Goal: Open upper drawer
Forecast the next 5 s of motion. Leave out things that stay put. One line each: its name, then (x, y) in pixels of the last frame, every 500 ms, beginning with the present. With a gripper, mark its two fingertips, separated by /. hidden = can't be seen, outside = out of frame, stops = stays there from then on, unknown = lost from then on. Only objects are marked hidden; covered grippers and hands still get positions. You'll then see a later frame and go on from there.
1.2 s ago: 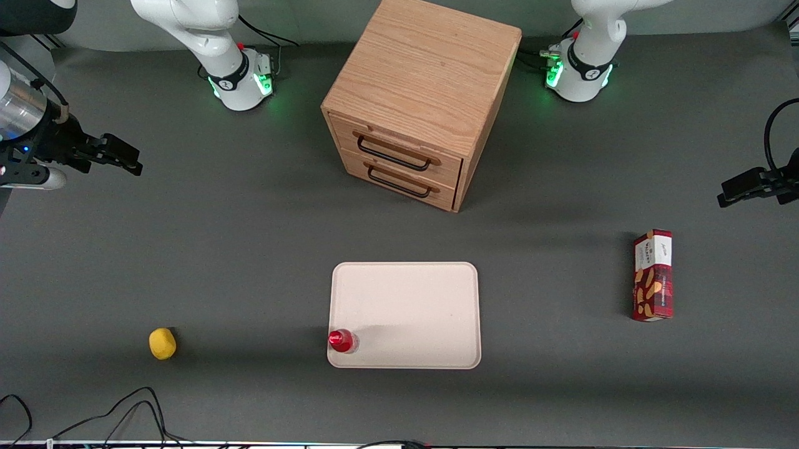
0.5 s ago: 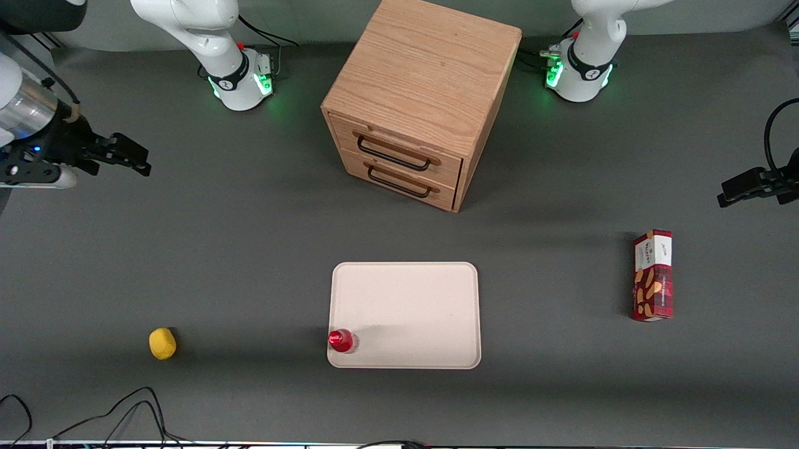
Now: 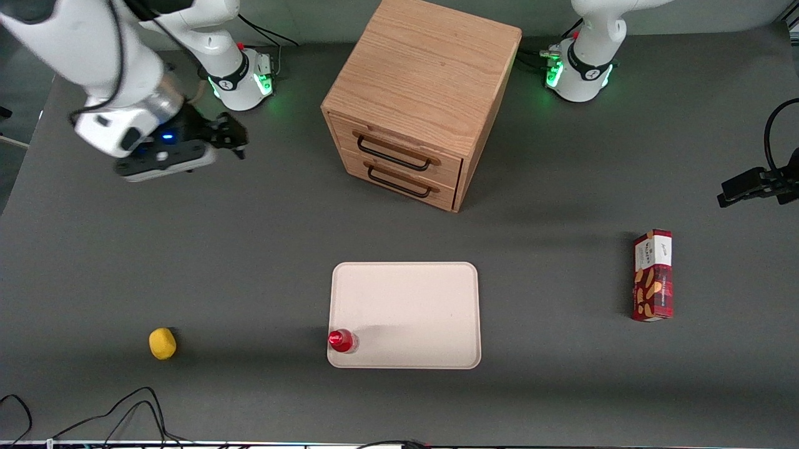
upper wooden drawer with black handle: (413, 109) (413, 109) (413, 109) (413, 109) (413, 109) (413, 109) (413, 109) (413, 109) (411, 114) (407, 123) (400, 137)
gripper: (193, 168)/(241, 156) (297, 152)/(337, 126) (335, 178)/(359, 140) (353, 181)/(371, 140) (365, 184)/(378, 144) (372, 184)/(384, 146) (379, 185)/(390, 147) (382, 191)/(394, 154) (383, 196)/(394, 159) (373, 211)/(385, 174) (366, 232)/(380, 194)

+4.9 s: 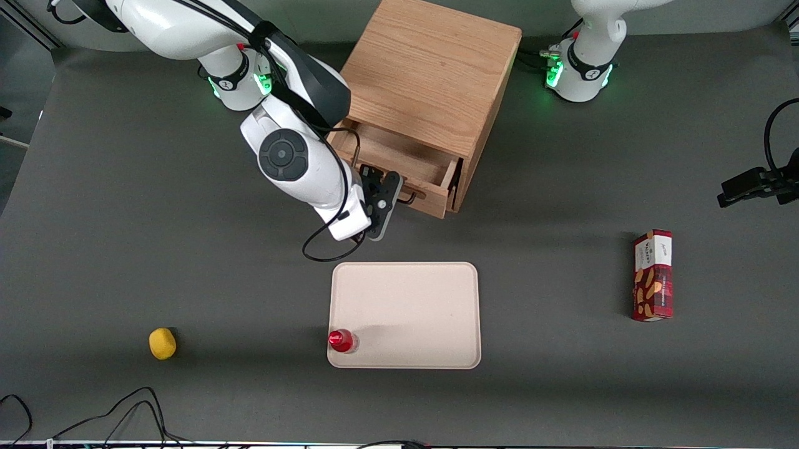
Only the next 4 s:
upper wooden drawer with black handle: (401, 136) (395, 150) (388, 165) (380, 182) (376, 191) stops
gripper: (366, 230)/(380, 192) (357, 248)/(372, 210) (347, 267)/(363, 229) (335, 283)/(353, 246) (323, 294)/(344, 257) (319, 300)/(341, 262) (259, 304)/(295, 265) (164, 251)/(206, 226) (115, 200)/(161, 194)

